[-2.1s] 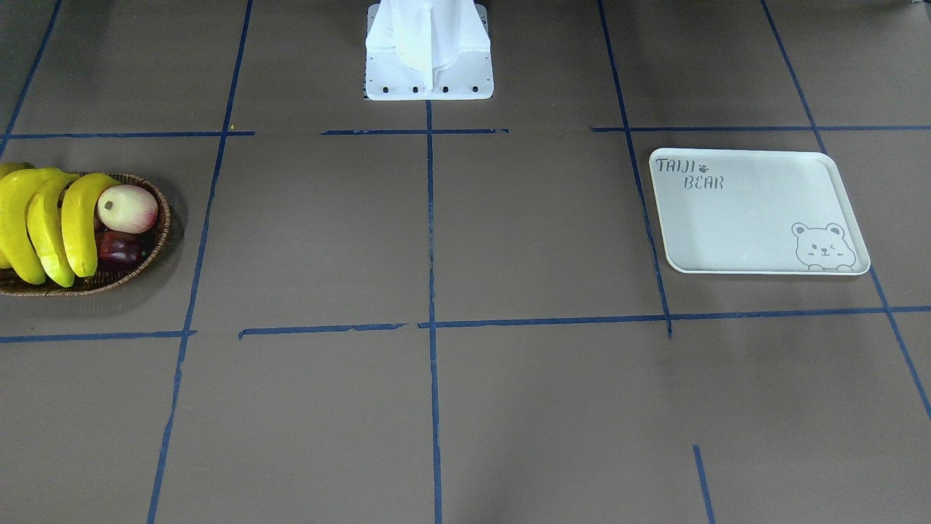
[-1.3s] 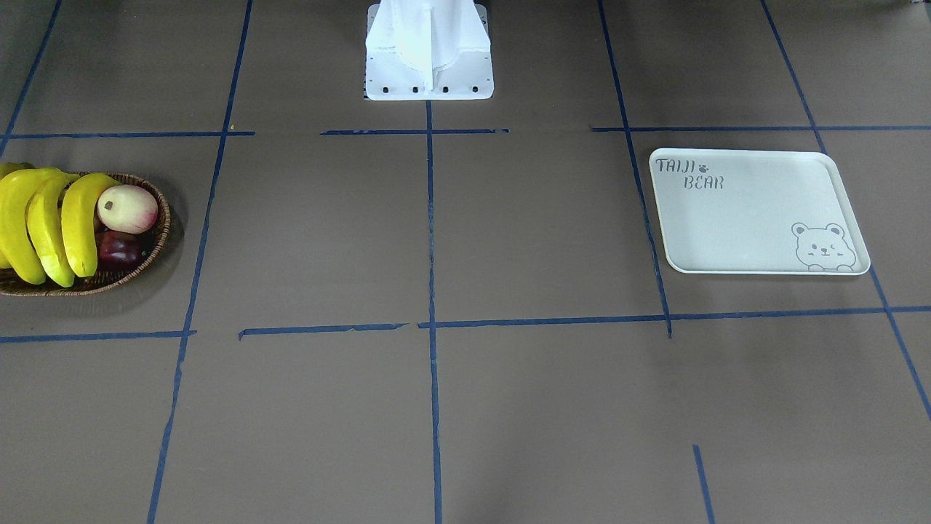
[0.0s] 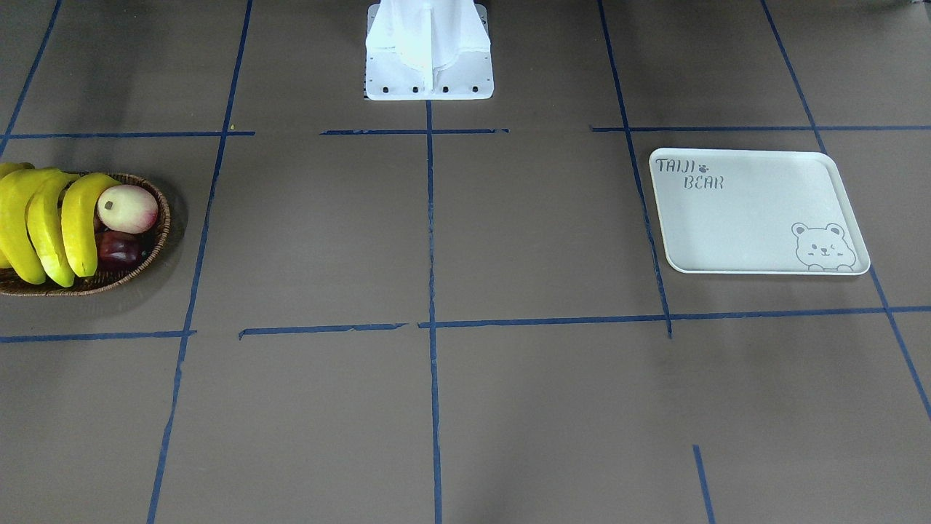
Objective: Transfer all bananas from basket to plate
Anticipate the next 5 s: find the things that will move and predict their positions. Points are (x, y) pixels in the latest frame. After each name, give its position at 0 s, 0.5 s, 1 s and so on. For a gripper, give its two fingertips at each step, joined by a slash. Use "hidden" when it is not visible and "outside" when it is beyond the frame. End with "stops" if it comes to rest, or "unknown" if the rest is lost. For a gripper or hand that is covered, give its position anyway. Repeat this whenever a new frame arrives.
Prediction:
yellow banana: (17, 227) (17, 227) (17, 227) (17, 231) (16, 235) (37, 244) (64, 254) (108, 259) (200, 245) (270, 227) (336, 208)
robot's left gripper: outside outside outside outside outside outside outside outside/(910, 188) (854, 208)/(809, 201) (715, 195)/(679, 202) (597, 176)/(562, 192)
robot's right gripper: outside (11, 204)/outside (30, 208)/outside (38, 209)/(18, 203) (36, 209)/(17, 204) (8, 208)/outside (36, 219)/(13, 221) (123, 224)/(100, 228) (215, 212)/(196, 218) (282, 202)/(265, 209) (341, 178)/(326, 188)

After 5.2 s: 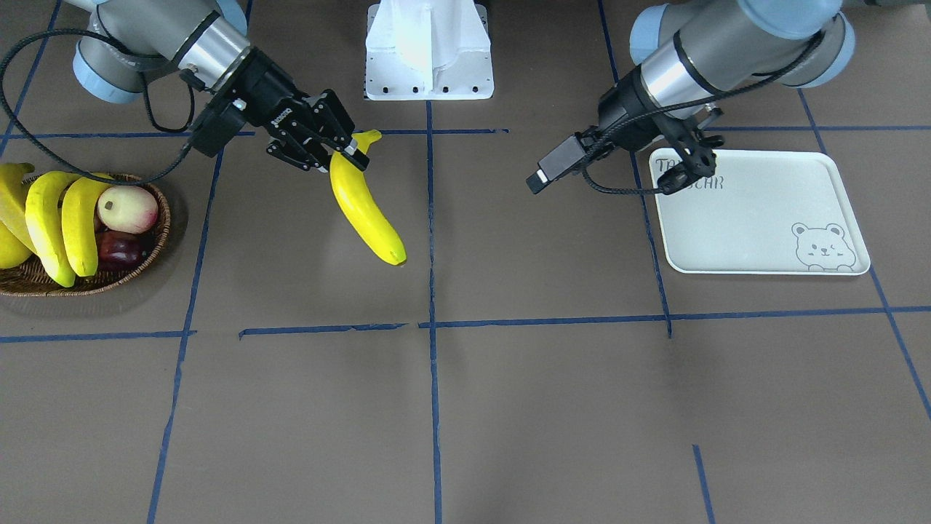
yellow banana: (362, 201) (415, 182) (439, 172) (444, 168) (448, 164) (451, 163) (523, 182) (599, 202) (672, 209) (745, 215) (818, 222)
robot's left gripper: (566, 171)/(530, 188) (501, 168)/(463, 188) (470, 167)/(432, 187) (457, 168)/(426, 186) (447, 174)/(429, 184) (449, 177)/(434, 186) (487, 194)/(473, 203) (597, 218)/(584, 226) (722, 212)/(708, 218) (802, 218)/(786, 222) (835, 227)/(819, 231)
robot's right gripper: (368, 167)/(353, 178) (426, 147)/(410, 159) (446, 135)/(430, 149) (450, 131)/(433, 145) (453, 125)/(437, 140) (458, 109)/(429, 136) (412, 118)/(369, 151) (307, 185)/(256, 203) (154, 220)/(95, 238) (35, 212)/outside (3, 202)/outside

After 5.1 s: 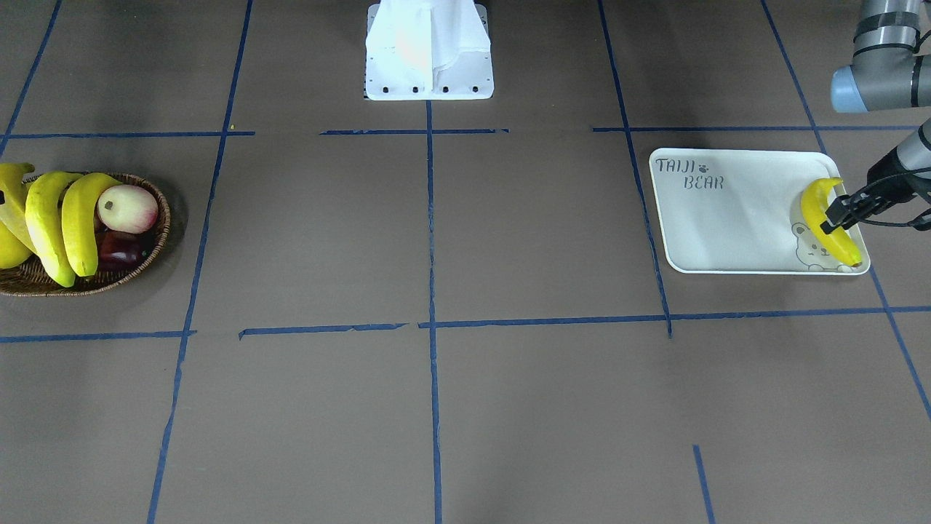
darker yellow banana: (9, 208) (9, 208) (9, 208) (8, 209) (7, 212) (7, 227) (7, 248) (2, 277) (113, 262) (224, 241) (327, 208)
robot's left gripper: (840, 227)/(824, 231) (882, 216)/(848, 220) (884, 217)/(850, 220) (884, 218)/(850, 221) (885, 218)/(851, 221) (885, 217)/(851, 221) (885, 218)/(850, 221) (881, 219)/(846, 219) (855, 217)/(823, 217) (777, 214)/(751, 219) (667, 208)/(644, 224)
robot's right gripper: (2, 201)/outside outside (0, 177)/outside (27, 178)/outside (24, 188)/outside (26, 189)/(3, 199) outside outside (98, 217)/(72, 224) (257, 201)/(235, 206) (384, 159)/(362, 166)

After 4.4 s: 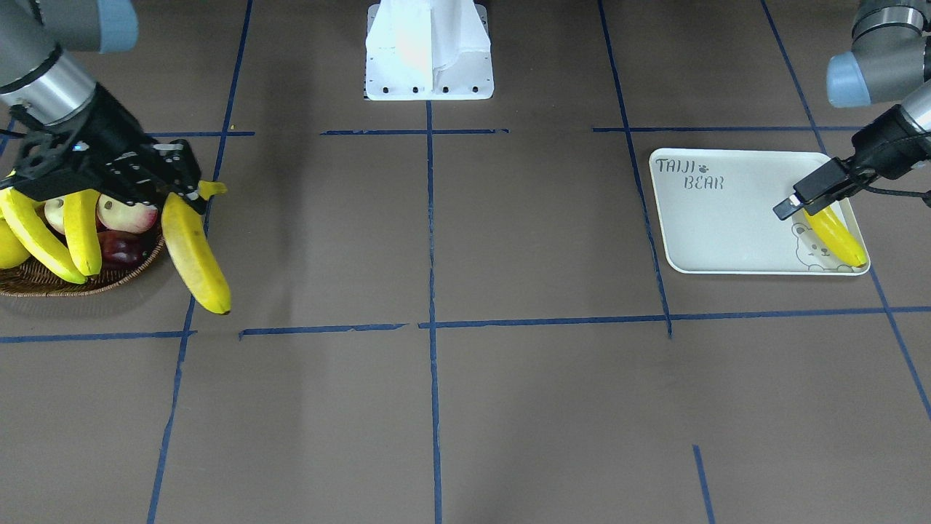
darker yellow banana: (193, 250) (297, 218) (400, 185) (461, 165) (477, 160) (495, 161) (516, 169) (536, 177) (607, 190) (745, 208) (792, 212)
robot's left gripper: (803, 213)/(776, 216) (699, 212)/(676, 224) (611, 198)/(586, 218) (530, 184)/(501, 204) (494, 171)/(463, 190) (473, 168)/(451, 184) (471, 174)/(460, 182) (494, 186)/(485, 194) (609, 220)/(601, 228) (736, 228)/(727, 234) (792, 233)/(782, 238)
robot's right gripper: (206, 210)/(182, 216) (358, 171)/(336, 177) (428, 140)/(405, 149) (474, 126)/(452, 135) (489, 121)/(467, 130) (490, 120)/(468, 129) (493, 112)/(457, 127) (449, 104)/(392, 124) (343, 160)/(283, 169) (206, 189)/(139, 199) (112, 178)/(42, 192)

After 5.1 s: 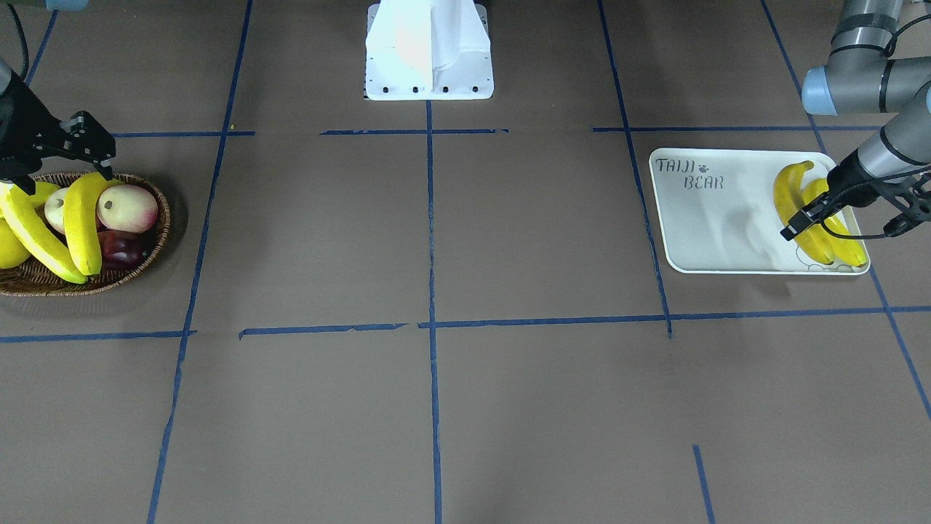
slender bright yellow banana: (36, 231) (36, 231) (36, 231) (36, 231) (36, 231) (36, 231) (31, 237) (23, 244) (16, 252) (94, 251) (188, 248)
robot's left gripper: (796, 231)/(784, 237) (849, 211)/(818, 221) (858, 210)/(827, 217) (859, 210)/(828, 217) (859, 210)/(828, 216) (860, 209)/(829, 216) (859, 209)/(828, 215) (859, 210)/(828, 216) (857, 210)/(826, 217) (824, 217)/(793, 222) (749, 225)/(722, 239)
robot's right gripper: (108, 176)/(37, 190) (90, 169)/(20, 183) (66, 185)/(2, 202) (39, 190)/outside (32, 201)/outside (40, 202)/(4, 209) (47, 199)/(15, 206) (44, 199)/(20, 204) (11, 210)/outside (66, 223)/(34, 228) (187, 224)/(157, 231)

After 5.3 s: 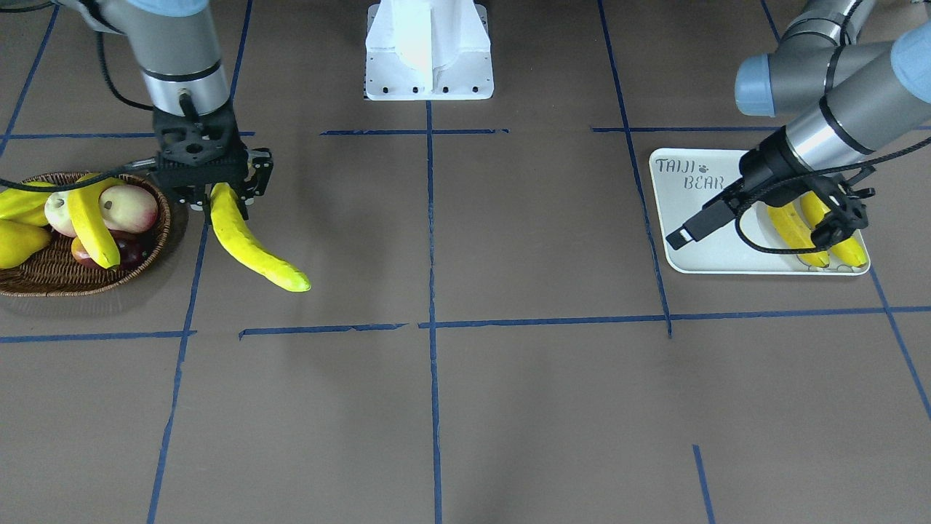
slender bright yellow banana: (250, 246) (322, 219) (385, 198) (422, 190) (429, 186) (434, 182) (439, 178) (441, 176) (437, 181) (411, 216) (388, 246)
robot's left gripper: (698, 222)/(671, 244) (628, 203)/(594, 232) (555, 185)/(514, 215) (496, 168)/(454, 199) (477, 167)/(436, 198) (468, 169)/(430, 199) (462, 179)/(436, 201) (459, 184)/(439, 200) (458, 185)/(440, 200) (471, 178)/(436, 206) (493, 182)/(455, 214)
robot's right gripper: (244, 216)/(215, 220) (318, 193)/(291, 194) (372, 179)/(347, 178) (405, 173)/(382, 172) (412, 170)/(388, 168) (417, 166)/(393, 164) (418, 165)/(394, 163) (415, 168)/(392, 166) (415, 168)/(392, 166) (421, 167)/(386, 164) (432, 162)/(377, 157)

